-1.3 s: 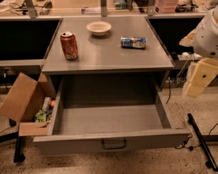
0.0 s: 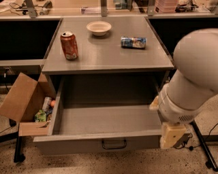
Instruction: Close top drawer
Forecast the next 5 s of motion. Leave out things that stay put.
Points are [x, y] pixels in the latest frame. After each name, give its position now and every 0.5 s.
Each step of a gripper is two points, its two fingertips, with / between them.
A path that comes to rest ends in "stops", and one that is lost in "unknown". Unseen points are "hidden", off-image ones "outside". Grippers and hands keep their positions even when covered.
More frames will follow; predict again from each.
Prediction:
gray top drawer: [110, 116] [110, 116] [110, 116] [110, 116] [110, 116] [110, 116] [110, 116] [110, 113] [109, 104] [109, 99] [108, 96]
robot gripper with yellow fingers: [150, 108]/[163, 147] [152, 127]/[160, 149] [154, 147]/[156, 152] [151, 155]/[153, 159] [145, 159]/[147, 163] [145, 156]/[147, 160] [145, 153]/[147, 157] [144, 144]/[151, 169] [144, 127]/[156, 173] [145, 122]/[151, 149] [146, 121]/[147, 124]

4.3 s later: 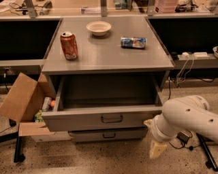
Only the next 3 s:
gray top drawer: [109, 100] [108, 97] [109, 95] [108, 92] [108, 89] [108, 87] [108, 86]
robot gripper with yellow fingers: [144, 122]/[152, 158] [146, 121]/[148, 133] [146, 116]/[147, 119] [146, 110]/[147, 114] [145, 105]/[146, 109] [144, 102]/[146, 105] [144, 101]/[145, 104]

